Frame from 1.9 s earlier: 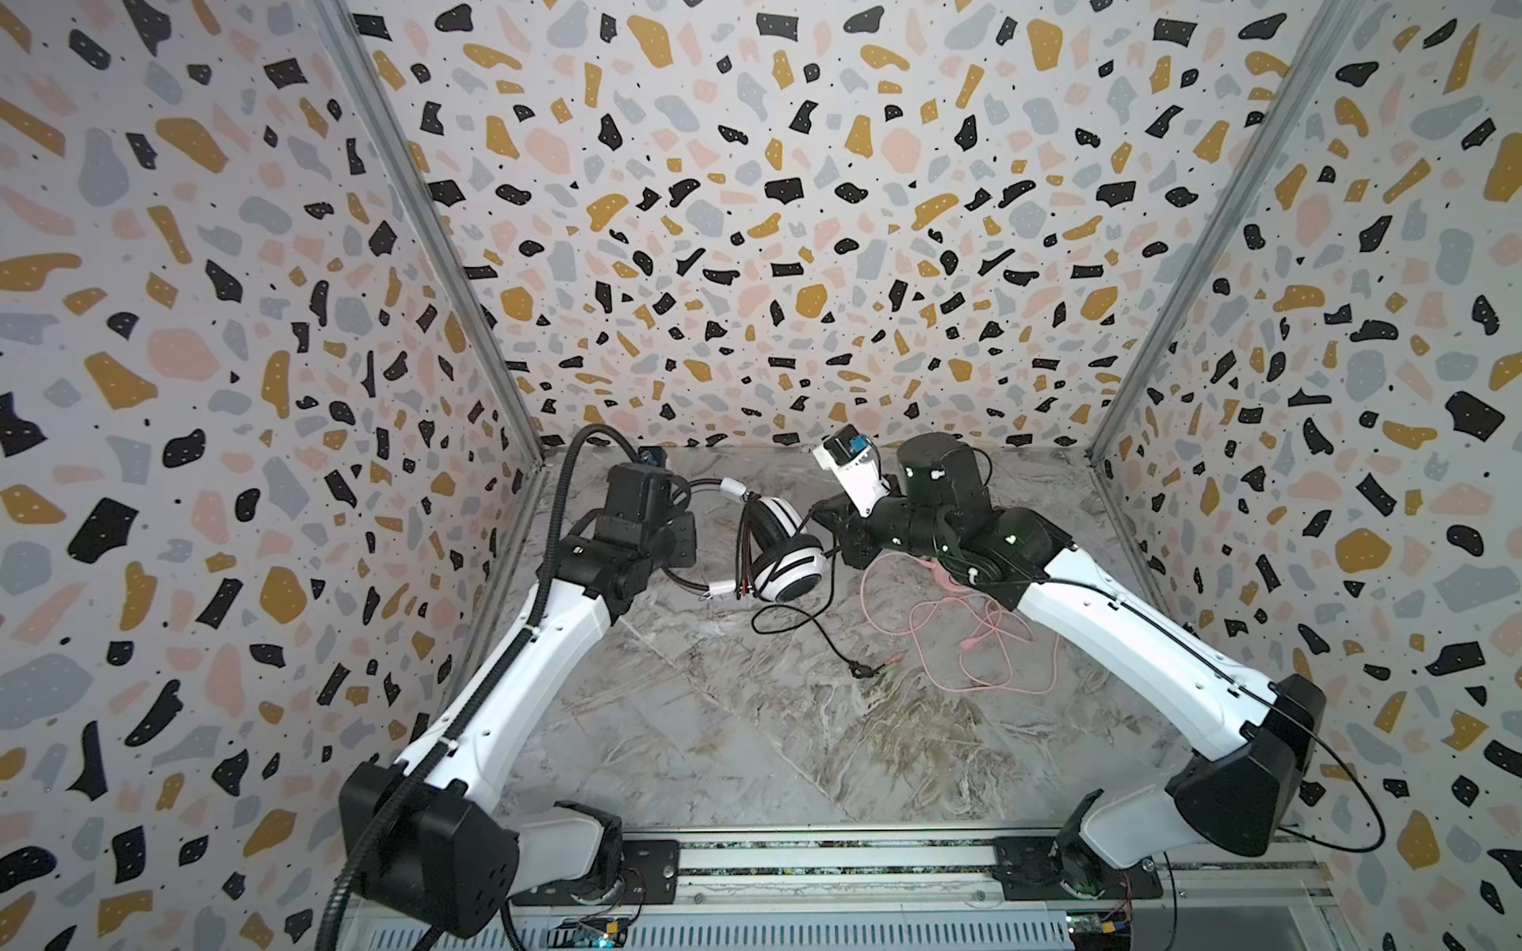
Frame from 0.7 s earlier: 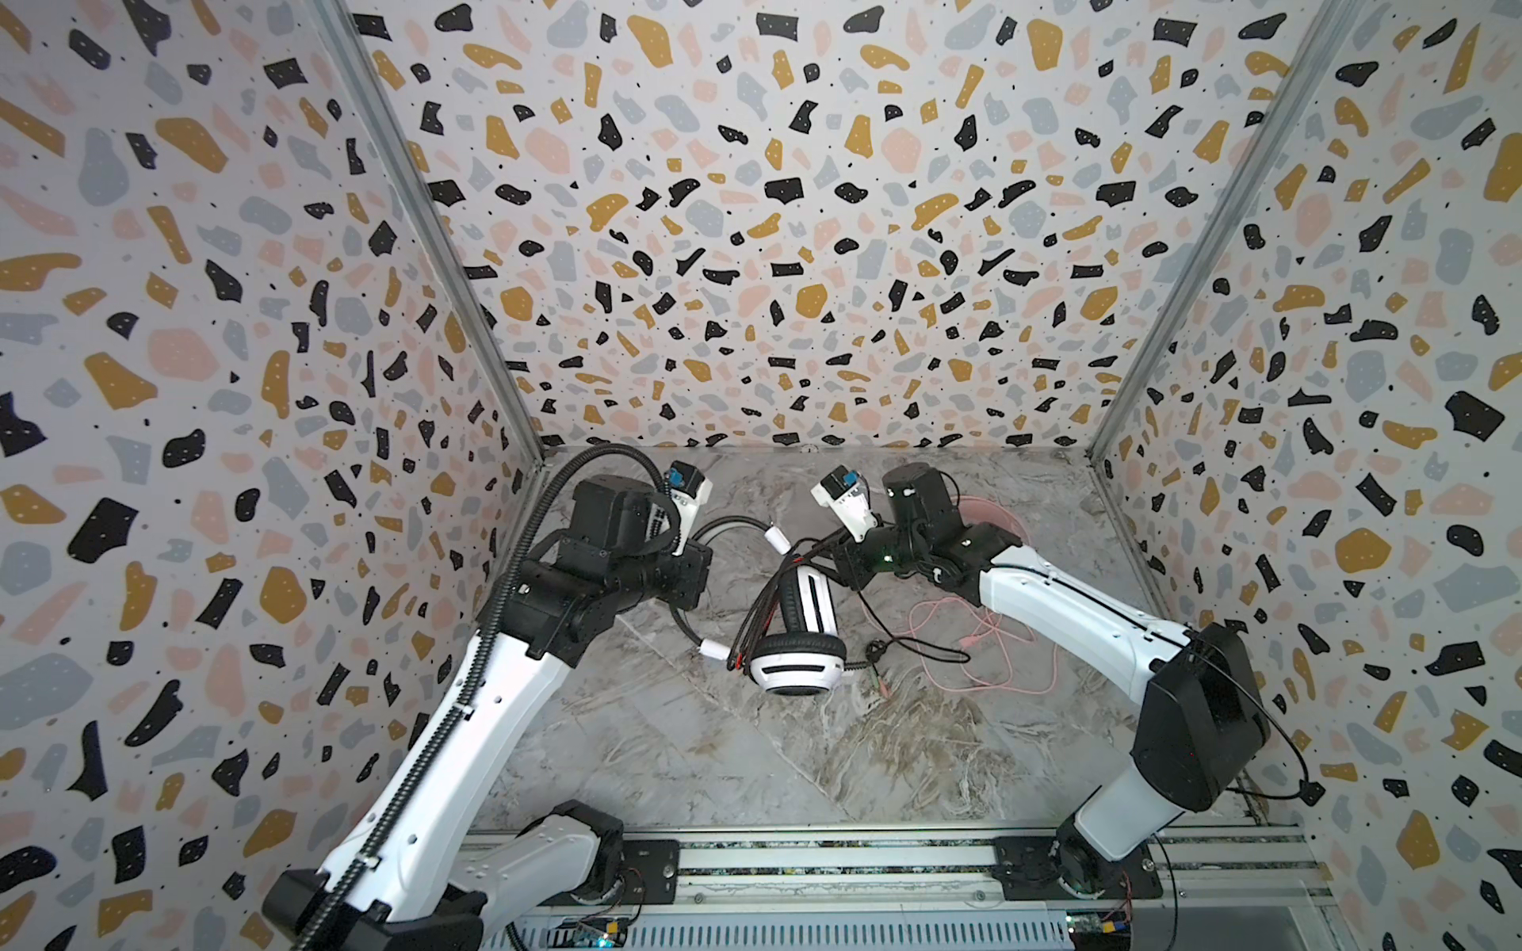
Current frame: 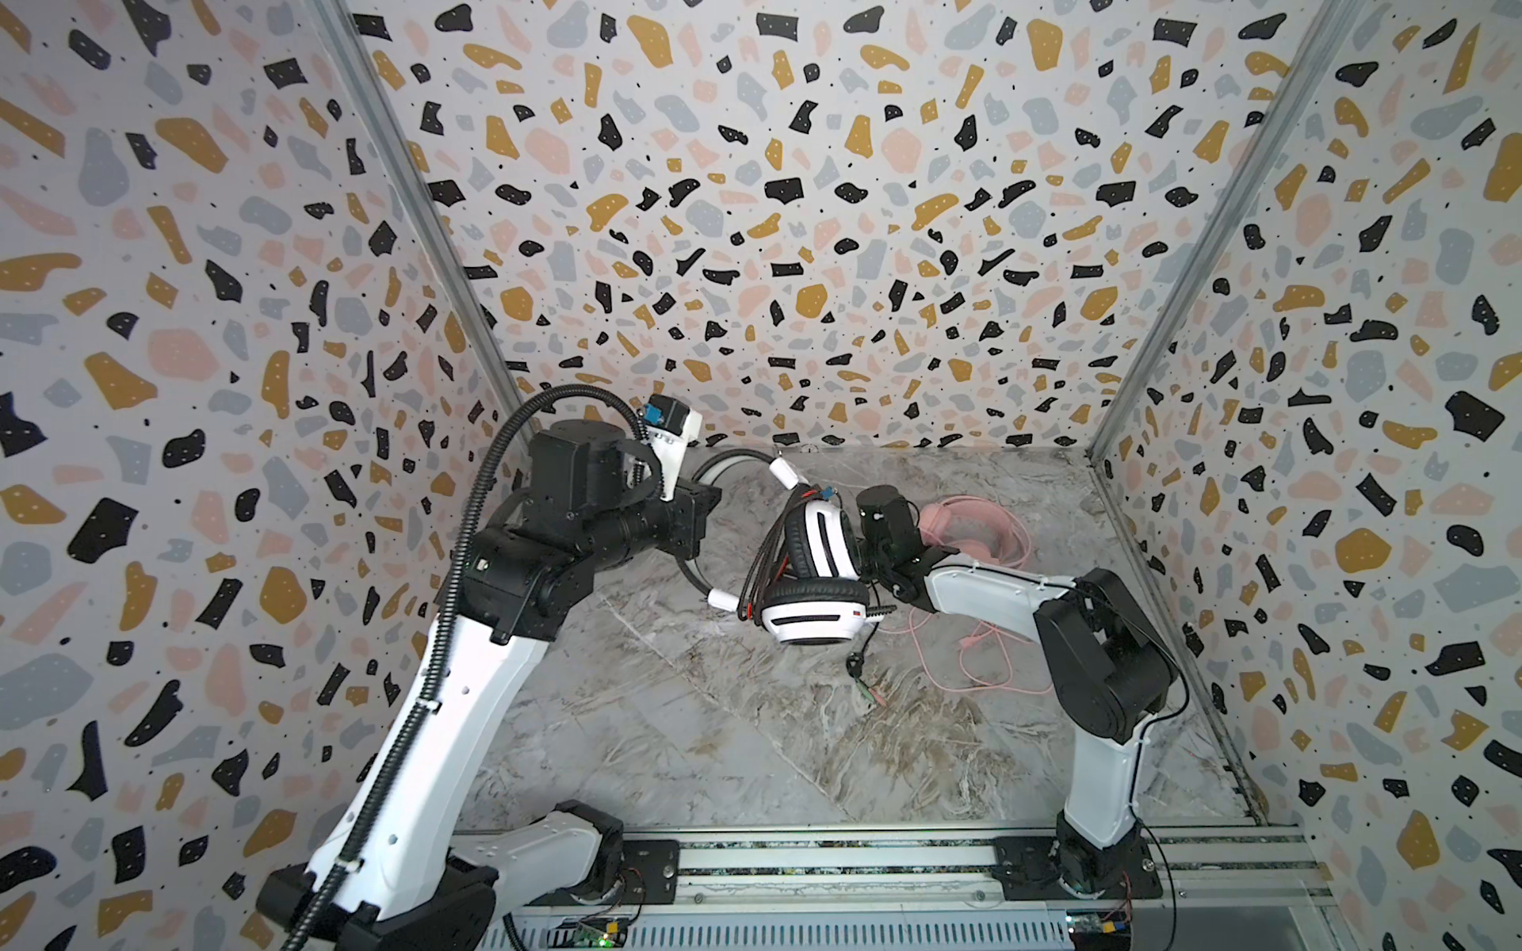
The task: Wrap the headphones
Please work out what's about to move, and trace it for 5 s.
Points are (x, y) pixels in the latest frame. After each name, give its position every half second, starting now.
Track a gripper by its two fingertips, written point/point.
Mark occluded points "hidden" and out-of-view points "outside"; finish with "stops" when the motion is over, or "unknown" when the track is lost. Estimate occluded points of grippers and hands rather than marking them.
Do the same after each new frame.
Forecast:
black and white headphones: (785, 556) (756, 437) (699, 442) (752, 547) (747, 561) (747, 464) (742, 436) (737, 425) (723, 410) (674, 382) (732, 492)
robot's left gripper: (719, 494)/(722, 494) (658, 419)/(661, 419) (611, 460)/(614, 459) (674, 540)/(677, 539) (657, 534)/(660, 534) (642, 424)/(646, 424) (637, 397)/(641, 397) (634, 395)/(638, 394) (595, 389)/(599, 388) (565, 388)/(568, 387) (637, 506)/(640, 505)
robot's right gripper: (768, 572)/(774, 567) (779, 616)/(781, 613) (777, 628)/(779, 624) (817, 493)/(821, 489) (838, 541)/(846, 534) (809, 635)/(827, 620) (763, 612)/(781, 599) (732, 603)/(743, 599) (760, 607)/(761, 607) (783, 636)/(783, 635) (793, 527)/(794, 527)

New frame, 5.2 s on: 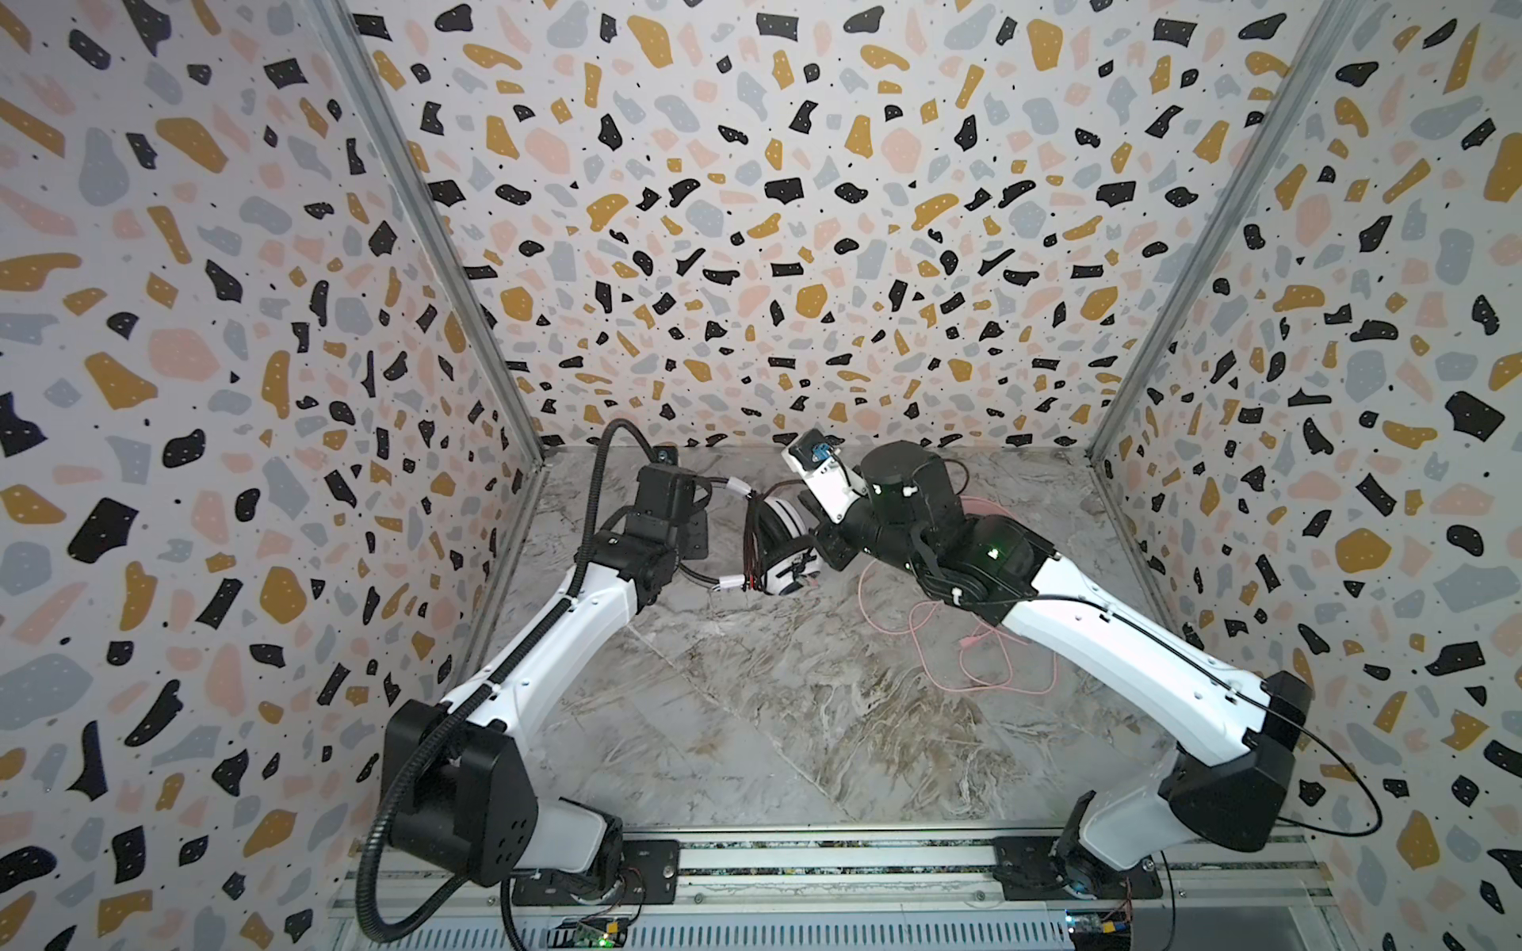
black and white headphones: (759, 540) (776, 596) (789, 600) (795, 571) (776, 523) (732, 489) (736, 513) (740, 510) (736, 521) (736, 537) (745, 548)
robot's left gripper: (676, 521)/(679, 521) (711, 565)/(713, 566) (725, 524)/(727, 525) (737, 514)/(739, 514) (690, 475)/(692, 474) (634, 502)/(636, 501) (667, 535)/(670, 534) (678, 538)/(680, 536) (681, 554)/(683, 552) (679, 570)/(681, 569) (691, 575)/(694, 574)
robot's right gripper: (803, 494)/(803, 494) (832, 463)/(833, 463) (803, 520)/(804, 520) (794, 523)/(802, 517) (793, 554)/(795, 552) (773, 593)/(775, 591) (756, 565)/(758, 563) (752, 523)/(752, 523) (746, 520)/(747, 520) (744, 527)/(745, 527) (759, 533)/(761, 533)

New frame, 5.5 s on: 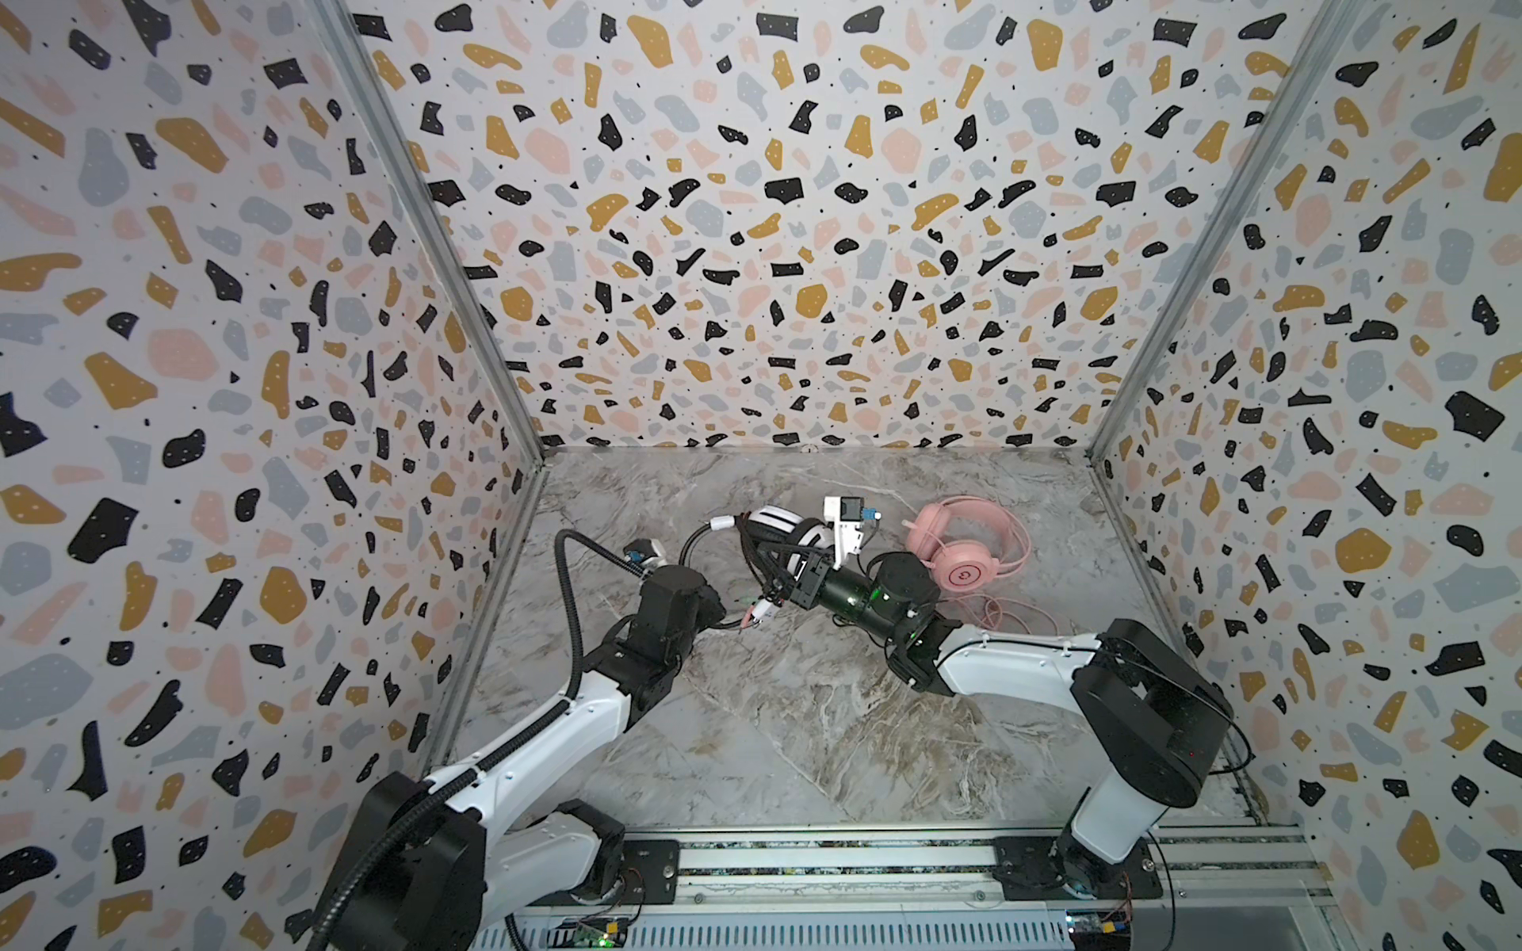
black and white headphones: (754, 559) (760, 563) (759, 568) (754, 571) (747, 573) (734, 560) (721, 547) (666, 502) stops
robot's left gripper: (701, 587)/(703, 585) (708, 590)/(711, 589) (706, 587)/(708, 586) (701, 589)/(703, 588) (693, 581)/(695, 580) (684, 581)/(687, 580) (644, 576)/(646, 574) (610, 537)/(612, 536) (591, 541)/(616, 517) (559, 514)/(591, 485) (592, 597)/(629, 578)
robot's right gripper: (768, 542)/(769, 542) (772, 547)/(774, 546) (768, 549)/(770, 549) (743, 577)/(755, 571) (720, 593)/(736, 583) (730, 614)/(751, 598) (792, 602)/(810, 592) (874, 587)/(893, 582) (955, 599)/(974, 609) (985, 538)/(1009, 550) (994, 536)/(1016, 546)

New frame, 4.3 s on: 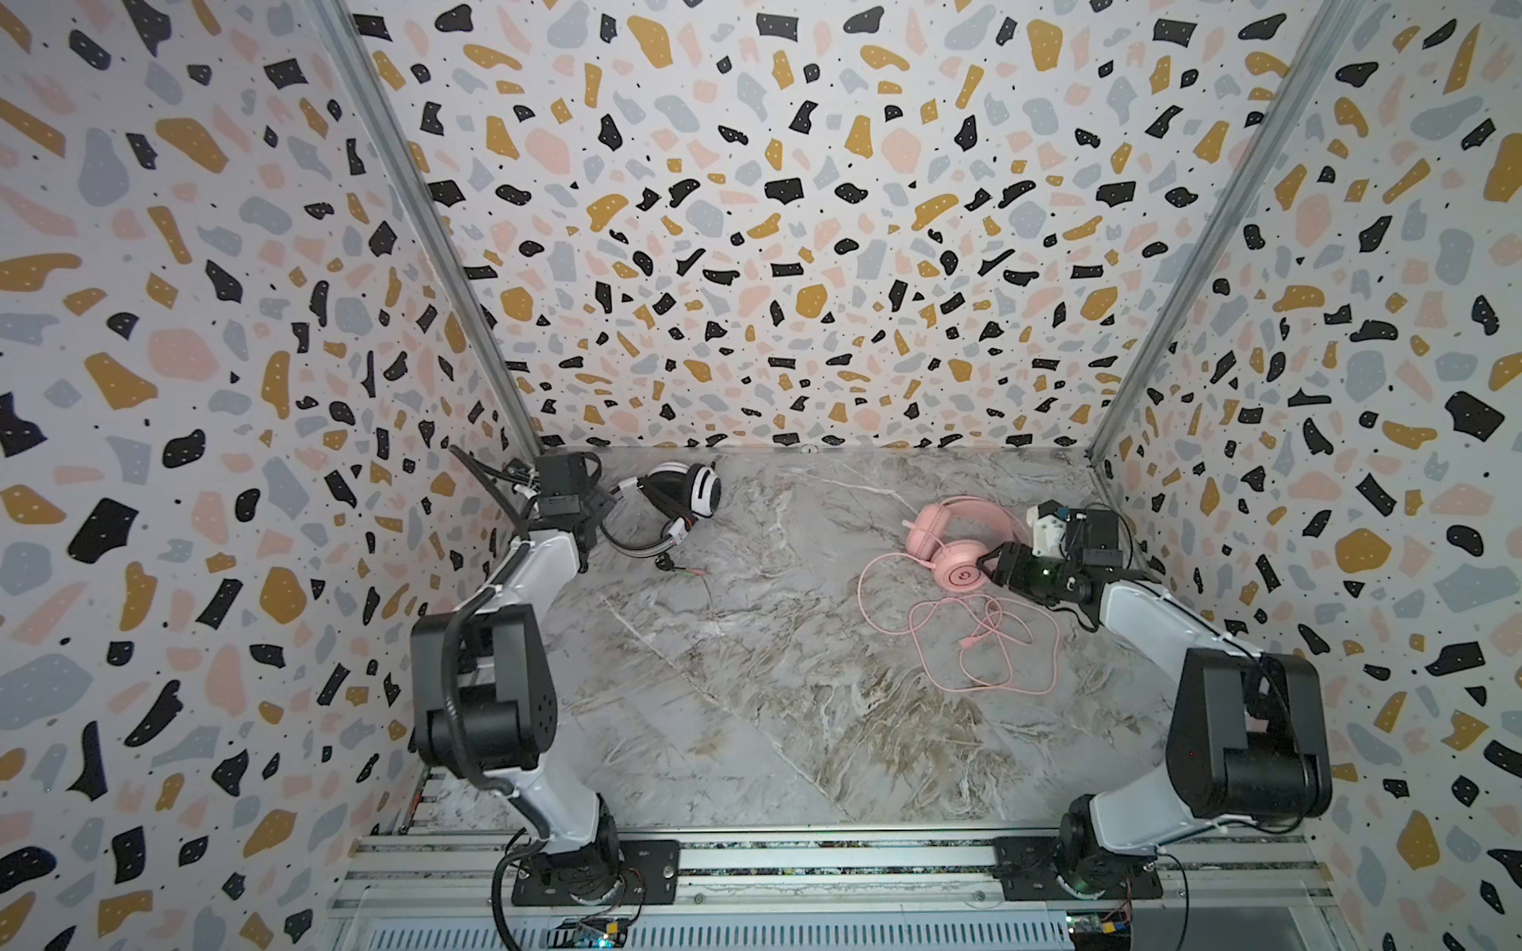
pink headphones: (966, 542) (966, 544) (961, 542) (931, 541) (891, 539) (852, 557) (840, 565) (822, 573) (802, 573) stops
robot's left gripper: (565, 523)/(594, 493) (579, 557)/(616, 535) (607, 599)/(640, 584) (638, 568)/(676, 561) (756, 508)/(811, 528) (774, 494)/(836, 523) (754, 492)/(803, 514) (769, 516)/(778, 520) (723, 515)/(727, 516) (731, 535)/(735, 535) (731, 553)/(738, 552)
robot's right gripper: (979, 560)/(1001, 572) (988, 535)/(1013, 548) (999, 540)/(1000, 541) (968, 502)/(970, 502) (911, 492)/(913, 491) (863, 505)/(864, 504) (845, 513)/(846, 512) (826, 532)/(843, 516) (877, 518)/(903, 498) (812, 551)/(844, 533) (801, 542)/(822, 534)

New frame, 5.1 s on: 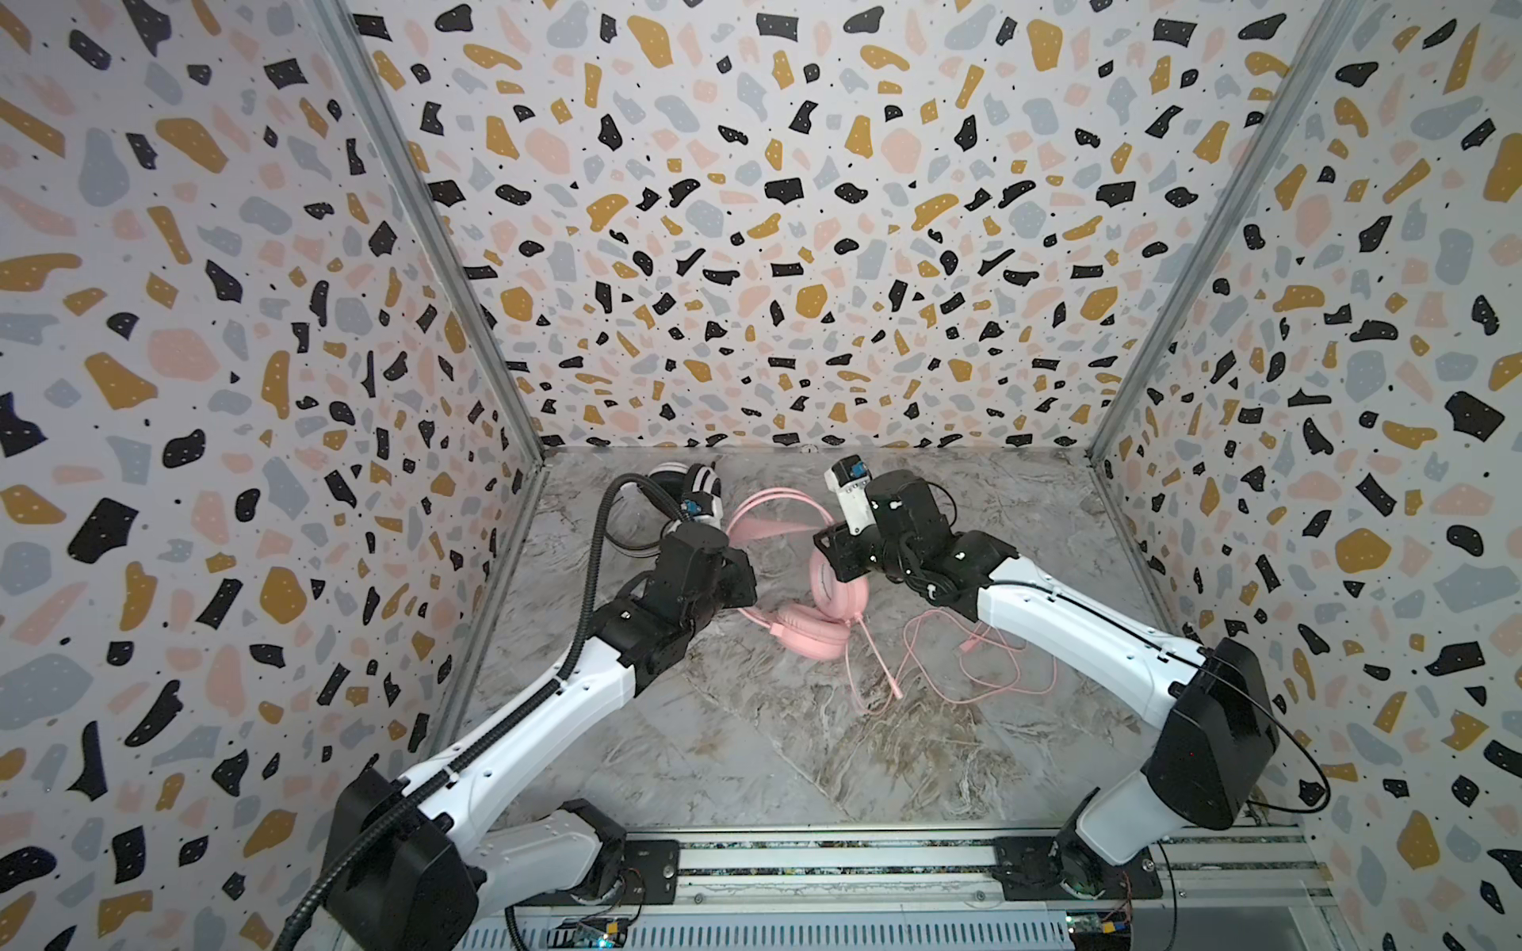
pink headphones: (794, 575) (800, 576) (788, 598) (789, 594) (779, 590) (741, 553) (729, 482) (725, 472) (714, 459) (699, 423) (658, 377)
robot's left gripper: (737, 559)/(746, 558) (719, 560)/(772, 557) (712, 541)/(772, 544) (719, 561)/(745, 565) (713, 573)/(716, 574) (676, 544)/(680, 544) (661, 476)/(665, 476) (653, 471)/(656, 470) (642, 457)/(646, 456) (632, 430)/(635, 429) (592, 407)/(594, 404)
robot's right gripper: (811, 537)/(825, 532) (820, 527)/(832, 523) (792, 551)/(802, 543) (797, 545)/(806, 537) (785, 552)/(816, 526) (909, 556)/(941, 546) (877, 598)/(907, 578) (882, 580)/(912, 561) (882, 583)/(906, 560) (839, 608)/(851, 594) (801, 635)/(803, 633)

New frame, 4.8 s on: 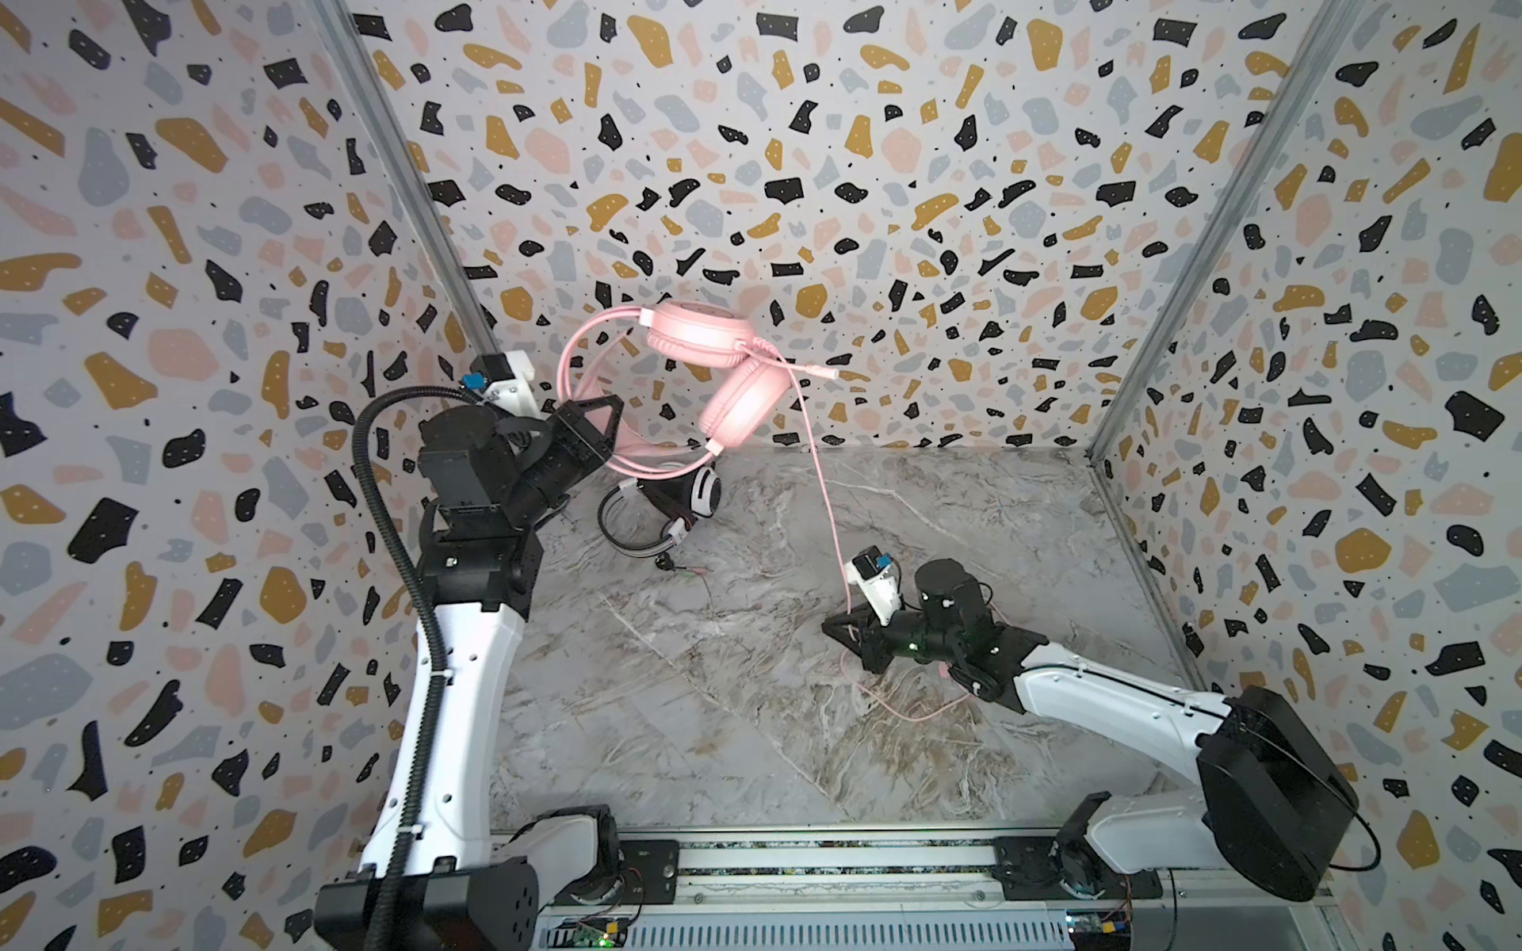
pink headphones: (680, 385) (614, 361) (698, 443) (750, 497) (766, 532) (766, 565) (731, 568) (709, 556) (747, 584) (795, 613) (826, 604)
robot's left gripper: (614, 401)/(616, 400) (555, 411)/(557, 408) (626, 469)/(629, 467) (692, 489)/(695, 489) (692, 505)/(696, 506) (713, 529)/(716, 530) (658, 528)/(661, 529) (617, 525)/(621, 525) (677, 533)/(680, 534) (748, 574)/(751, 576) (769, 542)/(771, 544)
robot's right gripper: (821, 627)/(823, 624) (780, 631)/(782, 628) (741, 586)/(743, 583) (763, 515)/(766, 512) (858, 472)/(862, 470) (878, 469)/(882, 466) (881, 456)/(885, 454) (896, 497)/(900, 494) (871, 484)/(875, 481) (851, 458)/(855, 455) (872, 497)/(875, 495)

